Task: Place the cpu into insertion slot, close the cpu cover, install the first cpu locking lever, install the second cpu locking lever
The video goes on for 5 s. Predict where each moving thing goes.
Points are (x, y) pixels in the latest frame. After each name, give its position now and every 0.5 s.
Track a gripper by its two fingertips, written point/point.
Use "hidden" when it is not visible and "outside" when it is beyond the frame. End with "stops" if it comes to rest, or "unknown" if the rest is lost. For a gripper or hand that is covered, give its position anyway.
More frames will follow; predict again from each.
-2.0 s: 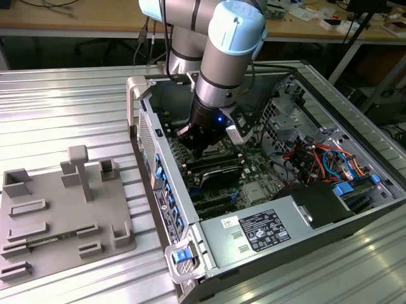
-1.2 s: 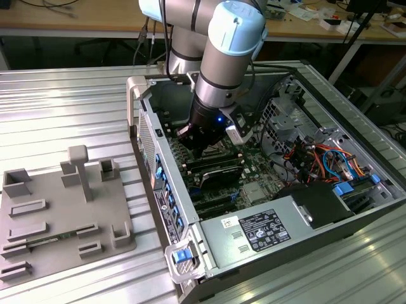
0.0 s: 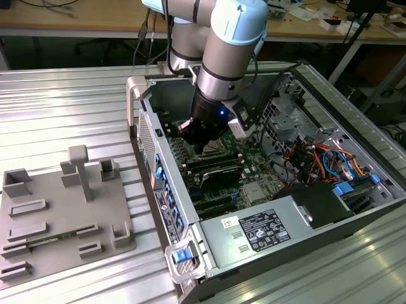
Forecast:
gripper: (200, 149)/(200, 149) (201, 146)/(201, 146) (204, 144)/(203, 144) (210, 141)/(210, 141) (223, 138)/(222, 138) (226, 138)/(226, 138) (228, 141)/(227, 141) (228, 142)/(228, 142) (228, 142)/(228, 142) (228, 142)/(228, 142) (230, 145)/(229, 145)

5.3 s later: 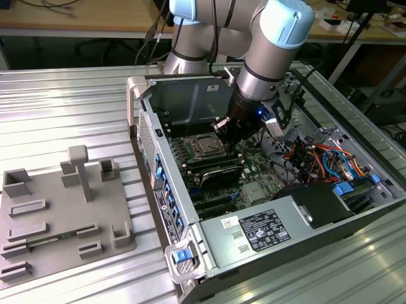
gripper: (230, 147)/(230, 147) (225, 149)/(225, 149) (221, 151)/(221, 151) (217, 153)/(217, 153) (213, 154)/(213, 154) (211, 155)/(210, 155) (205, 156)/(204, 156) (203, 156)/(202, 156) stops

